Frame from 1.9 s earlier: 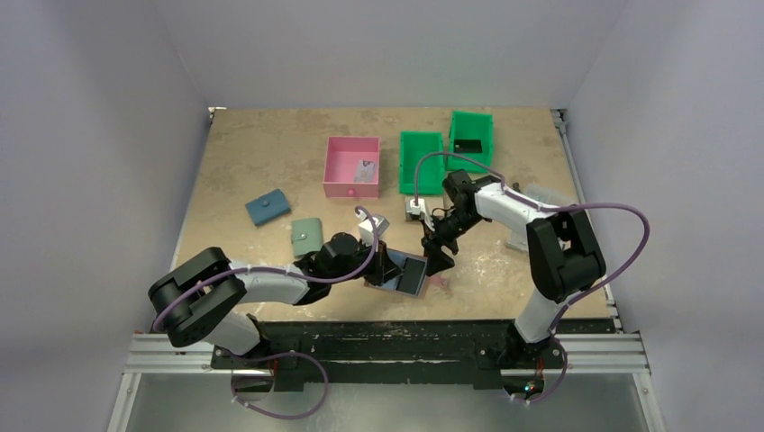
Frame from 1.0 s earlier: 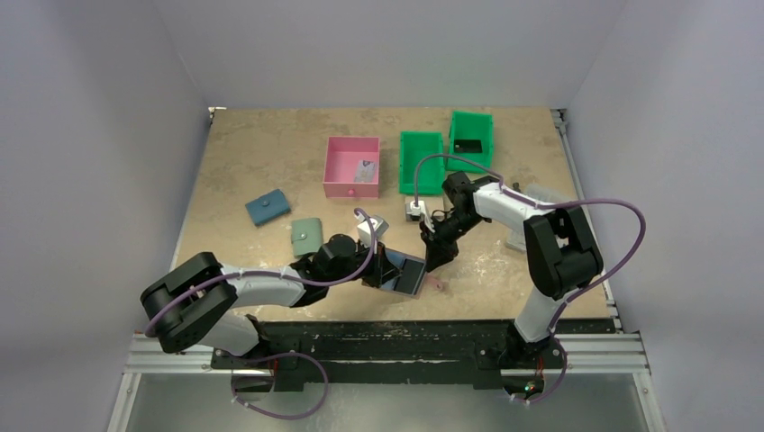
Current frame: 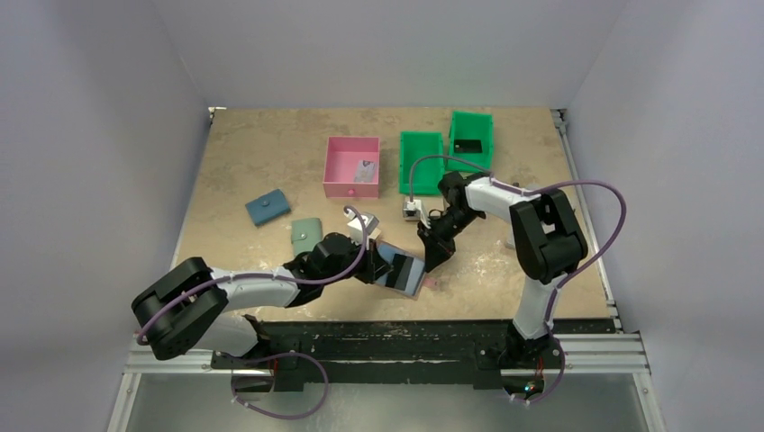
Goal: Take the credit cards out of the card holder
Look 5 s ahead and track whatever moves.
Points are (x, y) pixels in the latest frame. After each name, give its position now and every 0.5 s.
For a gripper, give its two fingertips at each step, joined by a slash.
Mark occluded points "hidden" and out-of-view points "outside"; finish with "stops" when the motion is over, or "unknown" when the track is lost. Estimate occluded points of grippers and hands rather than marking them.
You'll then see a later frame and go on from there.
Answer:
black credit card: (400, 271) (393, 267) (387, 265) (391, 265) (393, 265) (394, 262) (401, 241) (462, 150) (467, 147) (467, 147) hidden
left gripper: (390, 270)/(392, 266) (386, 266)/(387, 263) (380, 264)/(380, 261) (385, 263)/(385, 260) (388, 264)/(388, 260) (384, 264)/(387, 258) (363, 266)/(379, 244) (353, 269)/(367, 246) (348, 271)/(363, 246) stops
right gripper: (425, 272)/(430, 270) (426, 273)/(432, 271) (430, 270)/(451, 259) (416, 258)/(443, 248) (398, 255)/(423, 247) (396, 251)/(404, 251) (404, 234)/(410, 237) (458, 147)/(462, 152) (469, 142)/(473, 147) (461, 141)/(467, 146) (456, 143)/(463, 149)

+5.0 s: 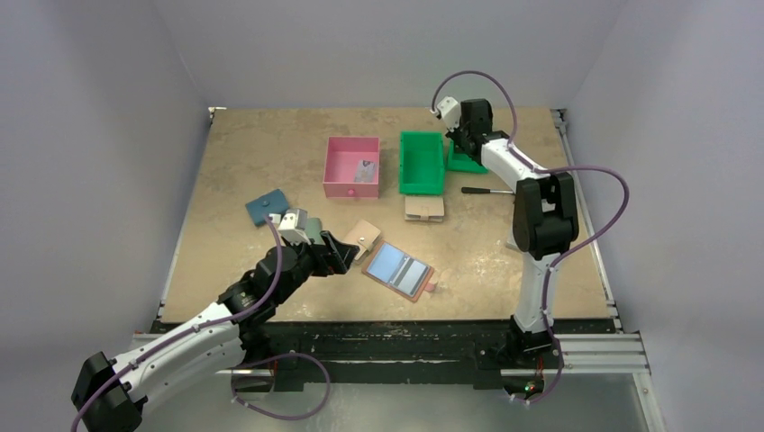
left gripper: (345, 272)/(359, 247) (344, 273)/(359, 247) (347, 274)/(364, 251) (363, 284)/(381, 266) (398, 297)/(412, 279) (424, 306)/(434, 280) (423, 305)/(434, 282) (418, 301)/(431, 276) (416, 299)/(429, 273) (411, 296)/(423, 271) (395, 287)/(401, 275)
right gripper: (456, 143)/(463, 149) (445, 140)/(463, 159) (442, 134)/(461, 161) (438, 199)/(466, 216) (436, 248)/(469, 256) (443, 243)/(473, 252) (444, 246)/(474, 254) (444, 250)/(474, 256) stops

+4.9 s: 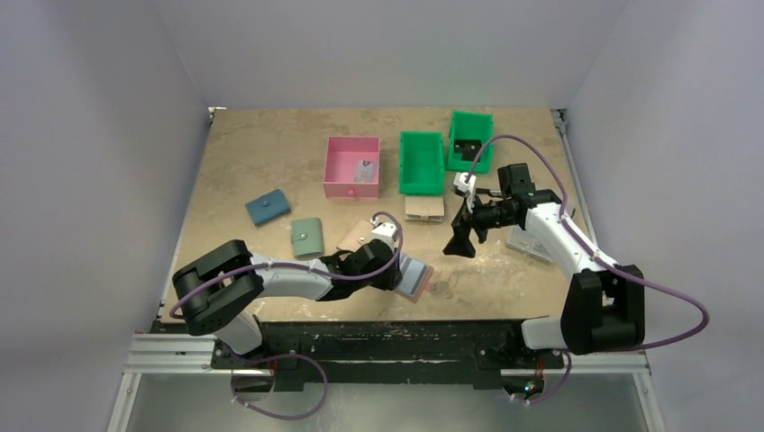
open card holder with blue sleeves: (400, 271) (400, 273) (399, 274) (399, 274) (399, 274) (399, 275) (398, 277) (394, 279) (390, 282) stops
right gripper: (443, 252)/(474, 257) (429, 270)/(456, 266) (425, 271)/(449, 265) (424, 273)/(445, 266) (423, 273)/(444, 266) (421, 270)/(439, 262) (415, 269)/(433, 261) (409, 271)/(428, 264) (406, 272)/(424, 265) stops

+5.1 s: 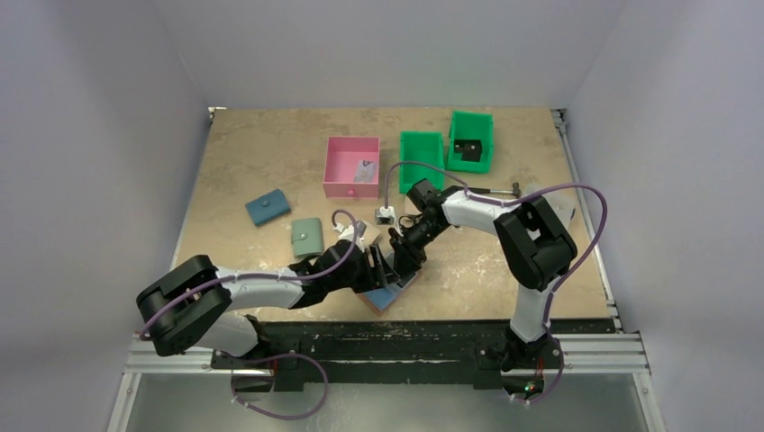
open card holder with blue sleeves: (389, 283) (389, 280) (399, 272) (399, 269) stops
silver credit card: hidden (382, 283) (391, 276) (392, 273) (395, 270) (400, 272) stops
left gripper: (386, 286)/(398, 277) (374, 284)/(382, 277) (392, 276)/(397, 271) (392, 274)/(397, 269) (395, 271)/(399, 266) (401, 268)/(405, 265) (401, 268)/(405, 265) (400, 268)/(403, 265) (396, 269)/(401, 264) (392, 271)/(399, 264) (390, 273)/(397, 267)
right gripper: (401, 274)/(419, 267) (402, 271)/(428, 261) (412, 281)/(446, 270) (411, 275)/(444, 263) (412, 276)/(442, 262) (412, 274)/(440, 261) (410, 271)/(436, 259) (409, 270)/(430, 261) (409, 270)/(418, 268) stops

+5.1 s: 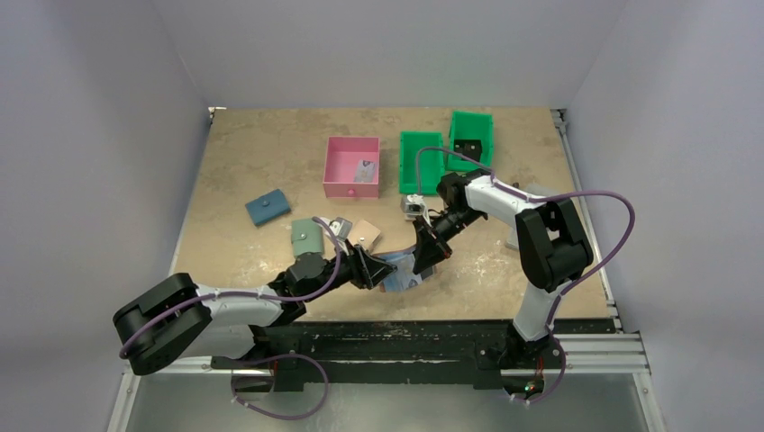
open card holder with blue sleeves: (402, 267) (398, 271) (393, 279) (390, 290) (389, 291) (389, 291) (393, 291) (396, 290) (400, 289) (403, 289) (407, 288)
silver credit card: (405, 273) (406, 273) (408, 271) (415, 239) (425, 168) (424, 146) (413, 150) (403, 155) (392, 160) (381, 165) (370, 170)
left gripper: (389, 273)/(396, 267) (384, 277)/(389, 272) (378, 284)/(381, 280) (371, 291)/(375, 288) (369, 291)/(372, 288) (368, 291)/(371, 288) (373, 289)/(377, 285) (379, 287)/(382, 283) (384, 285)/(388, 281) (390, 283)/(393, 279) (395, 281)/(399, 276)
right gripper: (414, 273)/(418, 272) (414, 272)/(418, 271) (415, 269)/(419, 269) (422, 239)/(426, 240) (431, 171)/(433, 174) (429, 151)/(431, 154) (432, 161)/(438, 166) (435, 171)/(446, 179) (438, 182)/(454, 192) (441, 193)/(461, 206) (444, 204)/(469, 219)

